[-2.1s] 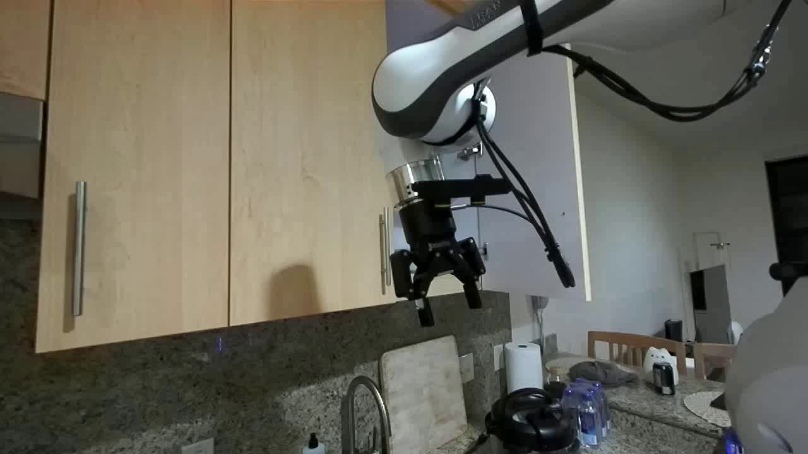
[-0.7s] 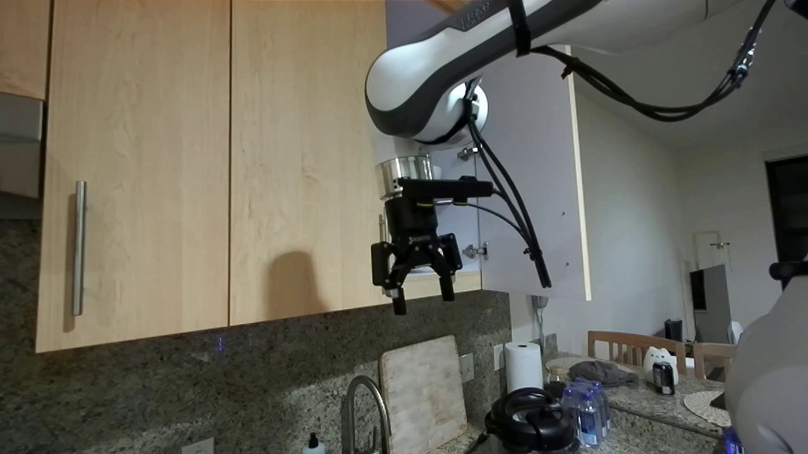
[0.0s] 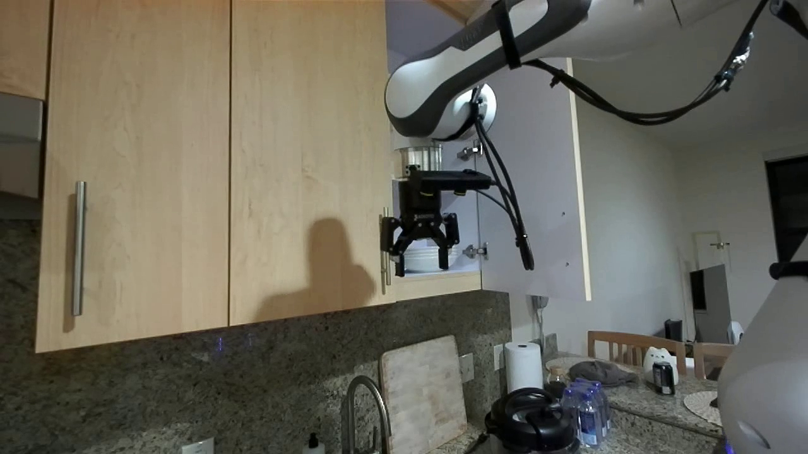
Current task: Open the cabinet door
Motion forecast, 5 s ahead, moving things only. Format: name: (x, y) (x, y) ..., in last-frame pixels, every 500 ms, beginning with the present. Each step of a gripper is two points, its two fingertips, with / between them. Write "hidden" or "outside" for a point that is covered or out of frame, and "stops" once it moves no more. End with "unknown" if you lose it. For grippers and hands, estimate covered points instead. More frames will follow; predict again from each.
gripper: (443, 269)/(403, 276) (440, 246)/(406, 250) (431, 231)/(404, 232) (421, 230)/(397, 227) (406, 228)/(387, 224) (405, 230)/(388, 227) (403, 235)/(386, 232) (398, 243)/(383, 241) (398, 244)/(386, 242) (392, 244)/(380, 240) (389, 243)/(377, 238)

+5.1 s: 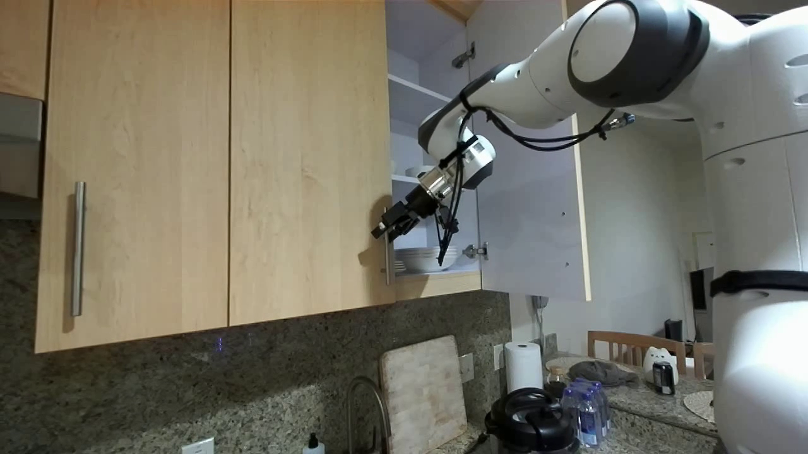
gripper: (386, 242)/(374, 237) (381, 246)/(369, 240) (382, 249)/(371, 242) (382, 250)/(368, 242) (383, 250)/(370, 243) (387, 250)/(376, 246) (391, 249)/(380, 245) (395, 251)/(381, 249) (396, 251)/(377, 252) stops

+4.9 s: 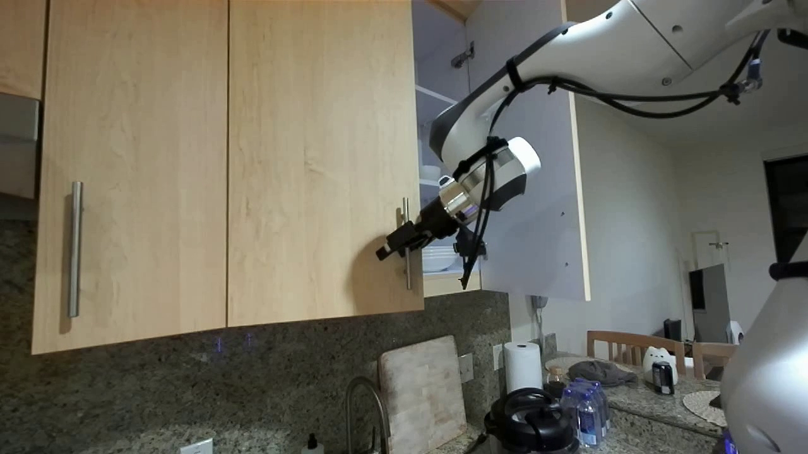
gripper: (397, 256)/(378, 257) (400, 256)/(380, 253) (401, 257)/(378, 253) (402, 261)/(377, 256) (401, 262)/(371, 254) (399, 261)/(362, 251) (395, 261)/(353, 251) (392, 263)/(347, 256) (392, 264)/(345, 261) (394, 264)/(348, 258) (397, 263)/(355, 253)

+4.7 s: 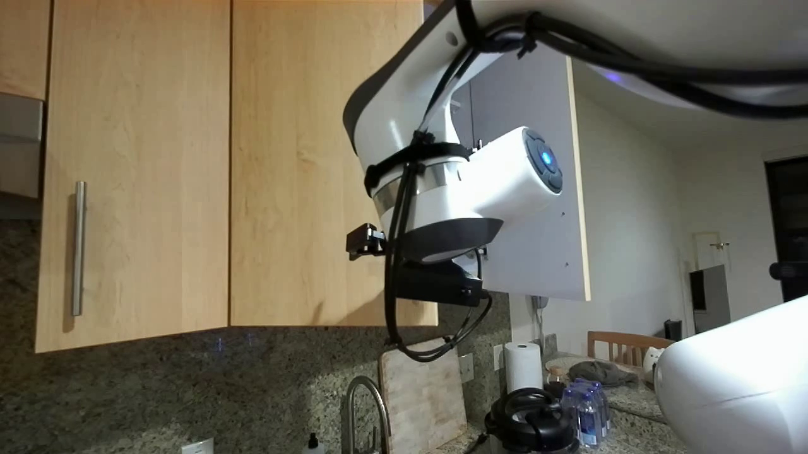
gripper: (396, 263)/(352, 255) (399, 263)/(359, 251) (402, 263)/(369, 247) (408, 268)/(379, 250) (422, 296)/(396, 274) (451, 314)/(425, 288) (475, 301)/(447, 271) (499, 290)/(473, 258) (499, 257)/(471, 229) (481, 237)/(451, 215) (465, 227)/(437, 206)

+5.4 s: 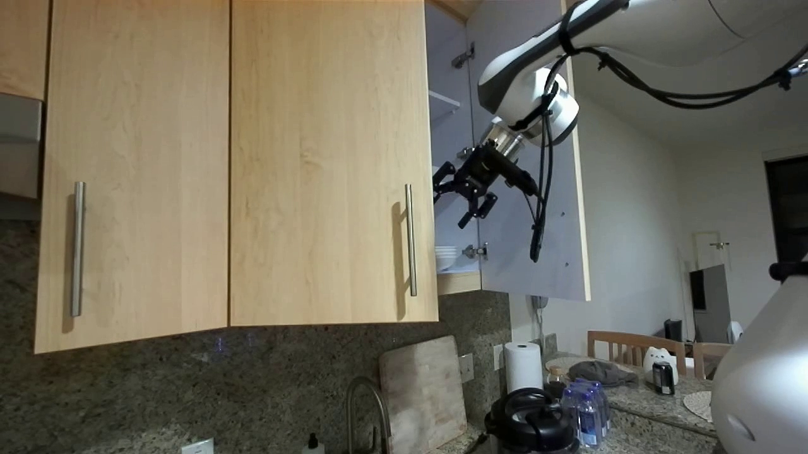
light wooden cabinet door with metal bar handle: (331, 160) (330, 161) (330, 161) (329, 162) (324, 165) (313, 169) (297, 173) (276, 177) (263, 180) stops
gripper: (459, 227)/(429, 209) (449, 226)/(419, 209) (436, 223)/(406, 206) (420, 228)/(389, 212) (403, 241)/(369, 226) (391, 242)/(354, 229) (372, 240)/(331, 231) (349, 243)/(306, 240) (329, 247)/(285, 250) (370, 255)/(330, 255) (432, 263)/(395, 260)

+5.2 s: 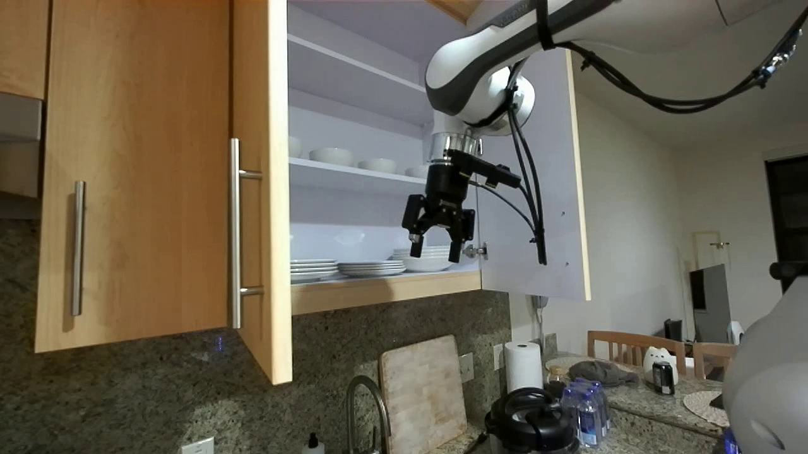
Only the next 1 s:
gripper: (452, 263)/(416, 259) (484, 261)/(449, 257) (496, 268)/(461, 268)

